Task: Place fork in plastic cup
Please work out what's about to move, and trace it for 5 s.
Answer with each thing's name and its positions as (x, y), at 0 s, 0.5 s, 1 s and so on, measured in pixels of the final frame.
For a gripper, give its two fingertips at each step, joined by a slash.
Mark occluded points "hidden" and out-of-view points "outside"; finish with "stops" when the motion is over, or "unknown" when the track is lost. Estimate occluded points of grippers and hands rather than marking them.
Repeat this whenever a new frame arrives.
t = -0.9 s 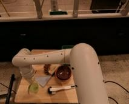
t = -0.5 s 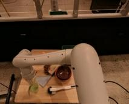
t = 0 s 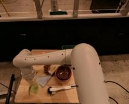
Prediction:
fork: (30, 89) (31, 91) (34, 85) (37, 74) stops
green plastic cup: (34, 88) (34, 88) (34, 86) (34, 83) stops
robot's right gripper: (33, 87)/(29, 86) (38, 88)/(24, 86) (39, 88)/(24, 86) (39, 88)/(23, 86) (39, 88)/(24, 86) (39, 87)/(23, 85) (38, 87)/(23, 85) stops

